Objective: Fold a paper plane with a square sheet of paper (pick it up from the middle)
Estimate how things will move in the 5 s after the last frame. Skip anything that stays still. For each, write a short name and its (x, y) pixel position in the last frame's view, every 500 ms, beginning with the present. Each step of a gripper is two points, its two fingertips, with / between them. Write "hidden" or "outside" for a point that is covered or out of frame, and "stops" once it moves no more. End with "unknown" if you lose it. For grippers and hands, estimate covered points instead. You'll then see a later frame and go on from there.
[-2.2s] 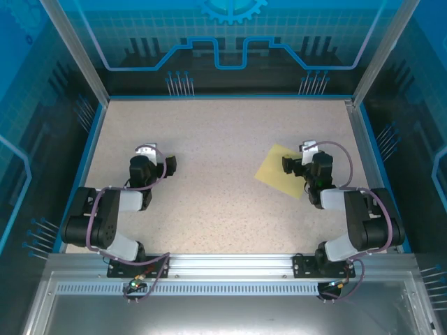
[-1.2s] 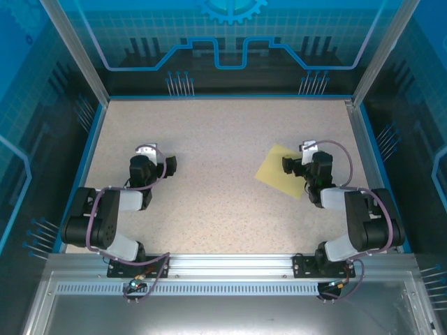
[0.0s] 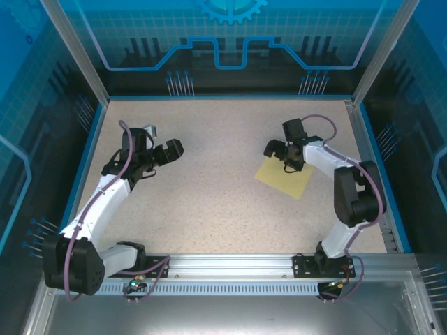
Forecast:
yellow square paper sheet: (286, 171) (282, 172) (262, 185) (254, 190) (254, 190) (253, 190) (250, 190) (236, 185) stops
robot's left gripper: (159, 156)/(179, 147) (160, 157)/(180, 149) (164, 159)/(184, 150) (167, 160)/(186, 151) (172, 172)/(191, 161) (190, 185)/(206, 176) (191, 185)/(206, 175) (182, 186)/(197, 173) (169, 189)/(184, 173) stops
robot's right gripper: (269, 154)/(290, 164) (259, 159)/(280, 167) (232, 181)/(254, 184) (240, 177)/(263, 176) (254, 202)/(277, 203) (241, 204)/(265, 207) (238, 209)/(262, 211) (214, 195)/(237, 196) (223, 184)/(243, 173) (226, 191)/(244, 178) (228, 190)/(244, 178)

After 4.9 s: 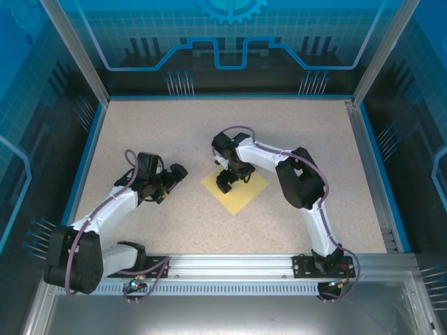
yellow square paper sheet: (235, 184) (235, 184) (233, 182) (224, 178) (226, 183) (226, 186) stops
robot's left gripper: (168, 191)/(184, 175) (169, 192)/(184, 176) (169, 193)/(184, 176) (175, 190)/(191, 177) (207, 183)/(214, 179) (221, 181)/(222, 181) (220, 187)/(220, 186) (220, 187)/(220, 186) (219, 187)/(220, 186) (206, 171)/(214, 166) (199, 179)/(208, 174)
robot's right gripper: (227, 191)/(244, 178) (228, 190)/(243, 178) (232, 188)/(238, 184) (222, 177)/(225, 177) (227, 184)/(230, 185) (228, 186)/(231, 187) (228, 187)/(234, 189) (232, 181)/(245, 182) (229, 187)/(239, 186) stops

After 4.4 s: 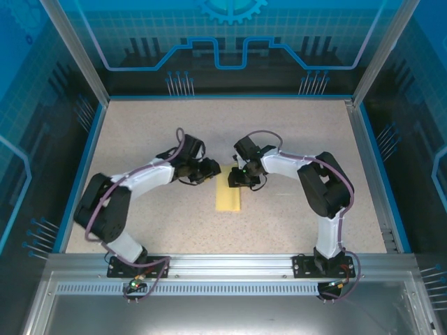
robot's left gripper: (211, 177)/(218, 173) (199, 179)/(208, 174) (204, 181)/(211, 177) (215, 185)/(220, 183) (221, 187)/(222, 186) (222, 189)/(222, 189) stops
robot's right gripper: (232, 186)/(239, 186) (231, 186)/(239, 186) (231, 186)/(239, 186) (231, 186)/(240, 187) (231, 186)/(239, 187) (231, 187)/(239, 187) (228, 186)/(240, 186) (231, 177)/(235, 177) (228, 188)/(231, 188) (234, 189)/(236, 189) (234, 191)/(235, 191)

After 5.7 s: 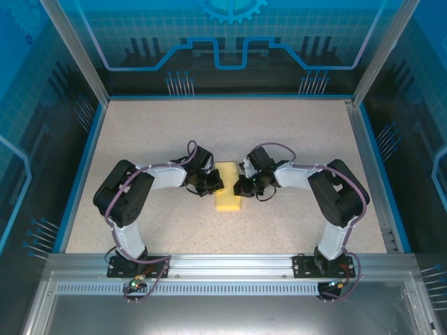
robot's right gripper: (234, 194)/(235, 194) (236, 201)/(236, 201) (240, 209)/(240, 209) (229, 176)/(229, 176) (231, 178)/(231, 178) (230, 175)/(230, 175) (230, 169)/(230, 169) (230, 164)/(231, 164) (233, 160)/(234, 160) (230, 181)/(230, 181) (237, 189)/(237, 189)

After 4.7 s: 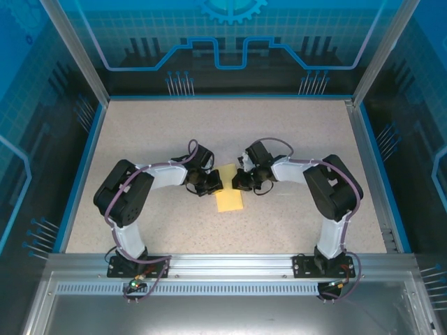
robot's left gripper: (220, 191)/(221, 190) (220, 191)/(221, 190) (222, 186)/(223, 186) (234, 172)/(234, 172) (239, 175)/(239, 175) (237, 176)/(237, 175) (238, 174)/(239, 174) (238, 181)/(239, 181) stops
robot's right gripper: (233, 188)/(233, 188) (236, 189)/(236, 189) (237, 191)/(237, 191) (237, 191)/(237, 191) (237, 191)/(237, 191) (237, 191)/(237, 191) (237, 191)/(237, 191) (237, 191)/(237, 191) (237, 192)/(237, 192) (241, 202)/(241, 202) (247, 210)/(247, 210)

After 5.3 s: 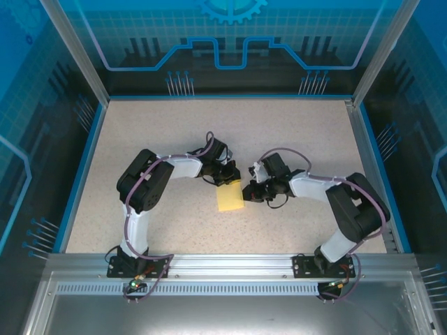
robot's left gripper: (239, 180)/(239, 180) (239, 180)/(240, 180) (240, 178)/(240, 177) (238, 176)/(238, 176) (238, 171)/(239, 170) (236, 161)/(236, 161) (226, 155)/(230, 153) (200, 188)/(211, 179) (210, 199)/(222, 188) (213, 207)/(226, 197) (208, 208)/(223, 197)
robot's right gripper: (242, 198)/(242, 198) (239, 196)/(239, 196) (239, 197)/(239, 197) (239, 198)/(239, 198) (239, 198)/(239, 198) (240, 199)/(240, 199) (241, 197)/(241, 197) (232, 170)/(235, 170) (235, 172)/(238, 173) (234, 171)/(238, 172) (230, 179)/(238, 179)

